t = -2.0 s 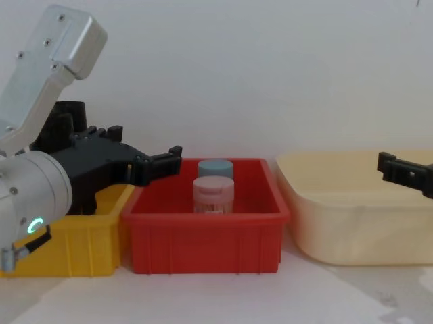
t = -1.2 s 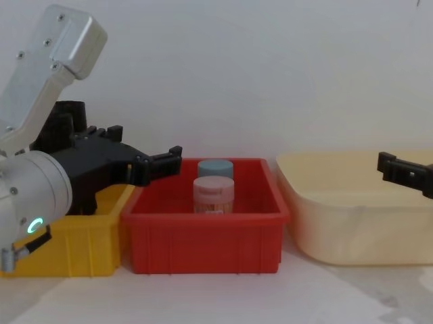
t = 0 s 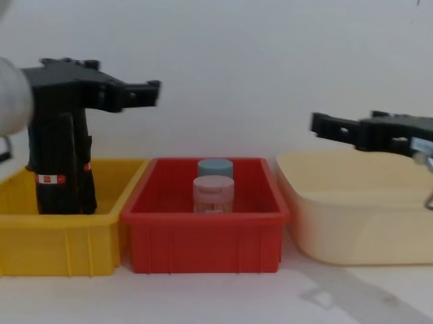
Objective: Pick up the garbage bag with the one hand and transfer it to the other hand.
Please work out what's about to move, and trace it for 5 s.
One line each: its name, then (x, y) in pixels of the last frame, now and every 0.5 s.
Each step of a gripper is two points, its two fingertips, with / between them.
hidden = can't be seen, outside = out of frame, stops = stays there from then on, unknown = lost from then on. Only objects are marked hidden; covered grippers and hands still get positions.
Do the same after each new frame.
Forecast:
left gripper: (156, 93)/(93, 72) (32, 98)/(0, 92) outside outside (26, 123)/(9, 123) (68, 107)/(32, 109) (91, 93)/(58, 97) (103, 90)/(70, 94) (86, 92)/(54, 96) (70, 94)/(39, 97) (70, 110)/(39, 111)
right gripper: (315, 124)/(375, 119) (207, 115)/(248, 113) (164, 132)/(199, 126) (176, 139)/(210, 131) (182, 150)/(217, 141) (188, 163)/(223, 153) (197, 174)/(232, 164) (204, 180)/(242, 170) (206, 179)/(244, 169) stops

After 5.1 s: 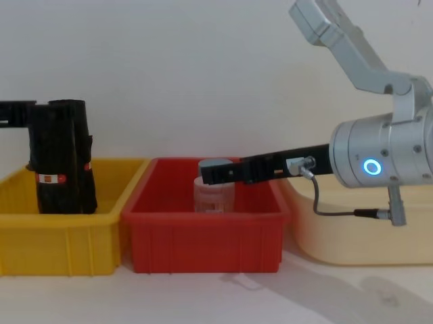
black garbage bag roll: (56, 178) (56, 178) (56, 178) (56, 178) (56, 178) (56, 178) (58, 178) (60, 168) (69, 128) (95, 43) (157, 6)
pink-lidded toothpick jar: (214, 211) (214, 211) (214, 211) (214, 211) (214, 211) (216, 210) (219, 209) (219, 200) (225, 165) (247, 91) (314, 45)
left gripper: (70, 113)/(39, 113) (79, 129)/(48, 127) (86, 142)/(55, 139) (90, 143)/(58, 140) (91, 144)/(60, 140) (90, 144)/(62, 141) (87, 144)/(68, 142) (81, 135)/(67, 133) (76, 124)/(64, 122) outside outside
right gripper: (204, 176)/(242, 166) (202, 177)/(239, 168) (198, 179)/(234, 169) (186, 182)/(221, 170) (189, 190)/(223, 176) (197, 196)/(222, 184) (201, 196)/(217, 188) (201, 187)/(217, 179) (208, 152)/(223, 144) (230, 79)/(246, 72) (296, 35)/(317, 28)

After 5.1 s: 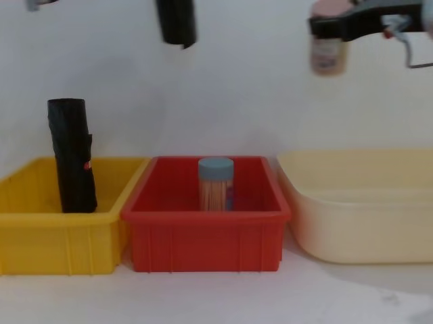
black garbage bag roll: (171, 1) (266, 1) (292, 1) (318, 1) (330, 1) (331, 1) (328, 1) (323, 1) (320, 1) (319, 1) (353, 1)
pink-lidded toothpick jar: (330, 37) (420, 65) hidden hidden hidden hidden hidden hidden hidden hidden hidden
right gripper: (312, 27)/(334, 20) (403, 55)/(424, 49) (399, 69)/(428, 58) (395, 82)/(431, 67) (369, 54)/(411, 32) (328, 20)/(368, 3) (307, 9)/(340, 0) (300, 3)/(325, 0) (296, 0)/(316, 0) (294, 0)/(315, 0) (329, 0)/(349, 0)

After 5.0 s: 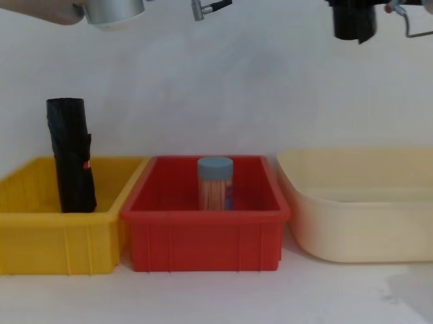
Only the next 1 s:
black garbage bag roll: (353, 1) (410, 67) (431, 159)
right gripper: (329, 0)/(349, 0) (390, 17)/(408, 6) outside

